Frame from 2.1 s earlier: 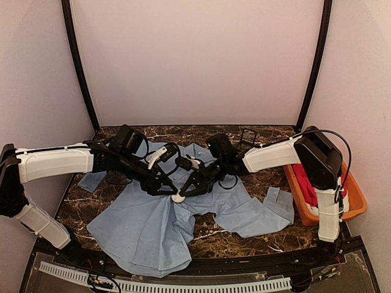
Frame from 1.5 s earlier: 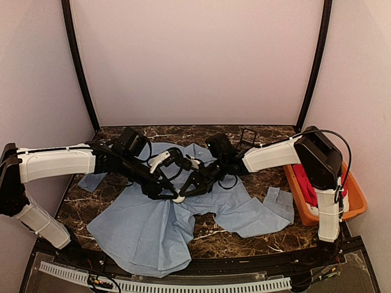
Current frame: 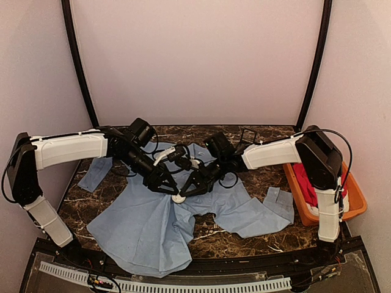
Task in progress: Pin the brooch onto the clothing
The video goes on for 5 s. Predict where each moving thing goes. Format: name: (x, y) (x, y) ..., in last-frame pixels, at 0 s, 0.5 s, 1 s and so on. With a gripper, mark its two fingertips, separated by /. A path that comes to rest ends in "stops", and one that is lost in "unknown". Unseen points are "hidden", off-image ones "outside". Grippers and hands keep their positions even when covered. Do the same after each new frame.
robot's left gripper: (175, 186)/(177, 193) (175, 186)/(177, 193) (176, 187)/(177, 193) (176, 187)/(177, 193) (177, 190)/(179, 197) (178, 192)/(179, 200) (175, 175)/(176, 182) (177, 186)/(178, 193) stops

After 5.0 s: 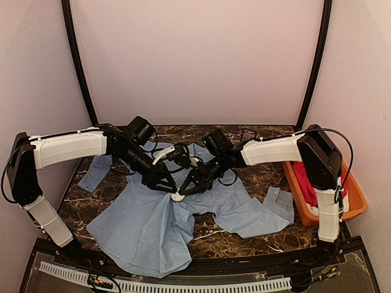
robot's left gripper: (175, 186)/(176, 191) (175, 187)/(176, 193) (175, 189)/(176, 195) (175, 189)/(176, 194) (176, 190)/(177, 196) (177, 191)/(178, 196) (177, 193)/(178, 198) (177, 193)/(179, 198) (177, 193)/(179, 198) (178, 194)/(179, 198) (180, 191)/(181, 194)

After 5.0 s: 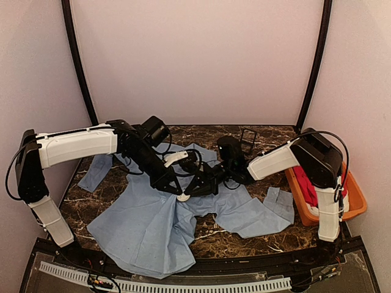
round brooch with white back: (183, 197) (184, 197) (183, 195) (184, 195) (191, 198) (192, 191) (181, 190) (175, 189) stops
light blue shirt: (178, 206) (178, 206) (178, 206) (179, 206) (180, 206) (181, 204) (176, 200) (173, 198) stops
robot's left gripper: (180, 191)/(181, 194) (180, 190)/(181, 194) (175, 184)/(179, 191) (163, 179)/(170, 189) (150, 180)/(160, 190) (146, 183)/(152, 189) (129, 177)/(135, 183) (126, 179)/(133, 186) stops
robot's right gripper: (185, 194)/(186, 194) (186, 195)/(186, 195) (185, 193)/(185, 193) (186, 193)/(186, 193) (193, 196)/(193, 197) (195, 189)/(196, 190) (193, 187)/(195, 188) (208, 201)/(213, 196) (202, 197)/(205, 188) (192, 212)/(193, 200) (193, 213)/(193, 206)

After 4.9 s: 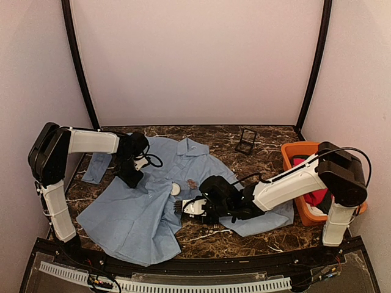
round brooch with white back: (175, 189) (179, 193) (186, 193) (190, 197) (190, 197) (190, 197) (191, 195) (200, 184) stops
light blue shirt: (173, 198) (175, 197) (179, 196) (180, 196) (180, 196) (180, 196) (180, 193) (178, 185) stops
robot's left gripper: (127, 181)/(135, 187) (128, 181)/(134, 187) (126, 180)/(133, 186) (121, 175)/(132, 185) (145, 134)/(157, 142) (161, 151)/(171, 160) (156, 148)/(165, 157) (142, 143)/(152, 151) (147, 142)/(160, 154) (175, 154)/(190, 166) (160, 169)/(174, 184)
robot's right gripper: (193, 214)/(193, 204) (201, 199)/(202, 199) (220, 180)/(220, 180) (223, 191)/(225, 179) (220, 160)/(229, 149) (218, 170)/(224, 166) (214, 168)/(218, 165) (219, 148)/(224, 145) (213, 146)/(221, 142) (214, 185)/(222, 182) (210, 192)/(218, 190)

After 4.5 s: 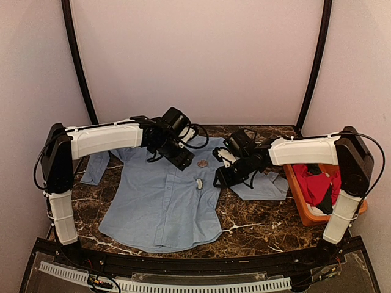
round brooch with white back: (199, 184) (199, 184) (200, 184) (203, 187) (204, 188) (203, 189) (201, 191) (200, 194) stops
robot's left gripper: (174, 152)/(190, 164) (161, 169)/(175, 183) (154, 168)/(169, 184) (151, 170)/(166, 184) (153, 166)/(169, 181) (171, 188)/(183, 202) (166, 202)/(179, 214) (165, 205)/(177, 218) (164, 205)/(177, 219) (160, 203)/(177, 222) (132, 141)/(155, 158)
robot's right gripper: (214, 185)/(222, 182) (210, 192)/(219, 190) (221, 196)/(221, 196) (231, 198)/(231, 198) (222, 185)/(228, 183) (212, 186)/(212, 186) (201, 193)/(201, 193) (206, 187)/(208, 187) (220, 174)/(222, 174) (227, 165)/(229, 164) (239, 155)/(255, 145)

